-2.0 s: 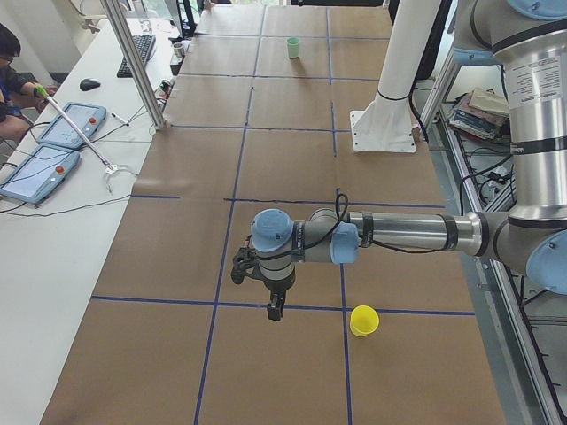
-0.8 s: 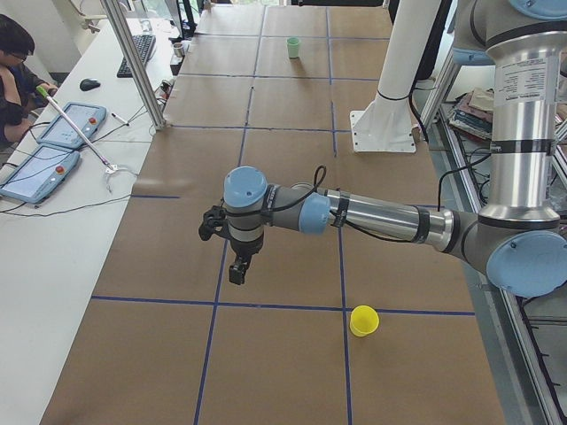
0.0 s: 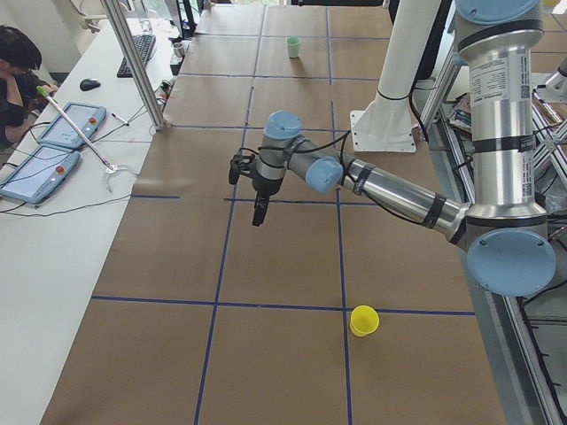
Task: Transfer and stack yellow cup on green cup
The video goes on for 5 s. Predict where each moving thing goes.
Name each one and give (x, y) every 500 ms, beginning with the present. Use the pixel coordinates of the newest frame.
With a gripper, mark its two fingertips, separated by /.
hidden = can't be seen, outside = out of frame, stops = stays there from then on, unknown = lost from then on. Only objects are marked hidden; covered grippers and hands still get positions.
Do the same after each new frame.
robot's left gripper: (257, 225)/(260, 203) (283, 226)/(274, 207) (308, 242)/(288, 228) (337, 257)/(310, 248) (368, 277)/(340, 271) (373, 299)/(345, 292) (373, 314)/(345, 306) (374, 320)/(345, 312) (375, 325)/(346, 317) (375, 331)/(346, 322) (371, 336)/(349, 329)

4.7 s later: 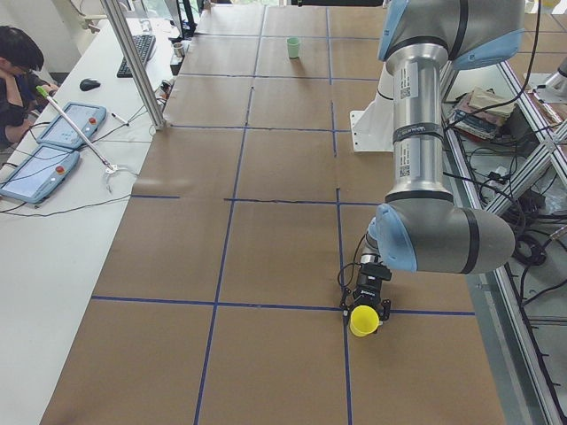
yellow cup: (364, 321) (364, 326) (356, 332) (332, 339) (299, 324) (261, 297) (223, 269) (200, 203) (198, 157) (210, 129) (222, 101)
robot's left gripper: (374, 333)/(346, 324) (371, 338)/(349, 331) (371, 349)/(349, 342) (345, 356)/(322, 347) (297, 351)/(275, 341) (251, 332)/(235, 317) (224, 290)/(217, 270) (202, 222)/(203, 203) (181, 166)/(186, 149) (196, 128)/(199, 114) (220, 108)/(223, 97)
robot's right gripper: (301, 8)/(299, 0) (301, 8)/(299, 0) (301, 8)/(299, 0) (301, 8)/(299, 0) (301, 8)/(299, 1) (301, 9)/(299, 2) (301, 9)/(299, 2) (301, 9)/(299, 2) (300, 9)/(298, 2) (297, 8)/(294, 1) (286, 14)/(283, 8)

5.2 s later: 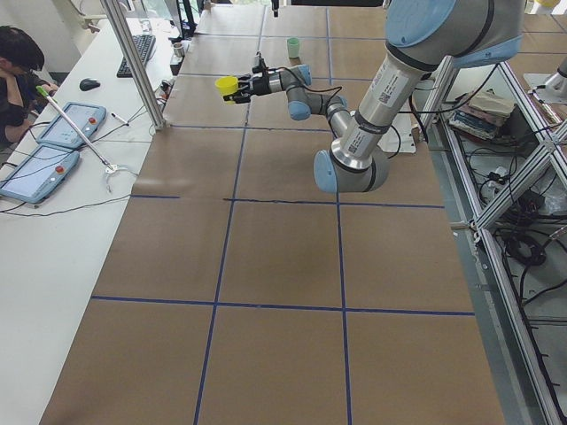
yellow cup: (228, 88) (236, 85) (239, 88) (240, 89) (241, 89) (241, 89) (241, 89) (241, 89) (241, 89) (239, 87) (232, 78)
robot's left gripper: (224, 100)/(226, 90) (232, 96)/(233, 86) (236, 99)/(237, 89) stops
robot's right gripper: (278, 19)/(275, 13) (263, 30)/(264, 23) (251, 46)/(253, 38) (233, 65)/(236, 54) (240, 81)/(242, 68) (240, 85)/(241, 73) (239, 87)/(240, 77) (241, 88)/(241, 81) (243, 90)/(243, 83) (243, 87)/(243, 86) (242, 85)/(242, 85)

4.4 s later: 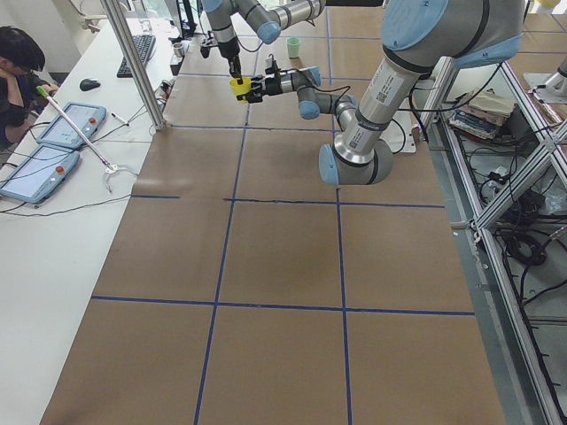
yellow cup: (241, 89) (234, 80) (227, 70) (225, 61) (238, 50) (252, 39) (270, 33) (292, 31) (295, 32) (295, 33) (294, 38)
robot's left gripper: (237, 99)/(239, 90) (237, 100)/(239, 90) (239, 104)/(241, 92) (242, 113)/(244, 101) (242, 111)/(247, 100) (231, 126)/(239, 113) (241, 143)/(248, 129) (249, 147)/(254, 133) stops
robot's right gripper: (243, 87)/(243, 86) (242, 86)/(242, 85) (238, 80)/(238, 80) (222, 56)/(222, 55) (223, 46)/(224, 46) (248, 38)/(248, 38) (273, 26)/(273, 26) (292, 27)/(292, 27) stops

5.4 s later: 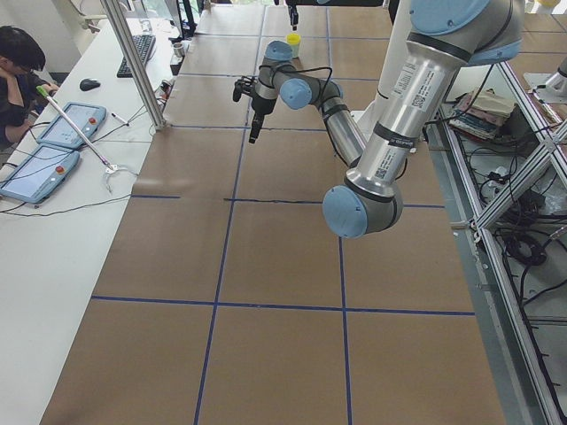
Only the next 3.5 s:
robot's left gripper: (252, 143)/(256, 128) (254, 149)/(260, 134) (240, 188)/(254, 171) (242, 257)/(257, 232) (273, 303)/(282, 274) (284, 316)/(291, 285) (293, 318)/(299, 287) (293, 318)/(300, 287)
robot's right gripper: (295, 32)/(293, 27) (296, 27)/(294, 19) (302, 16)/(299, 7) (308, 6)/outside stops

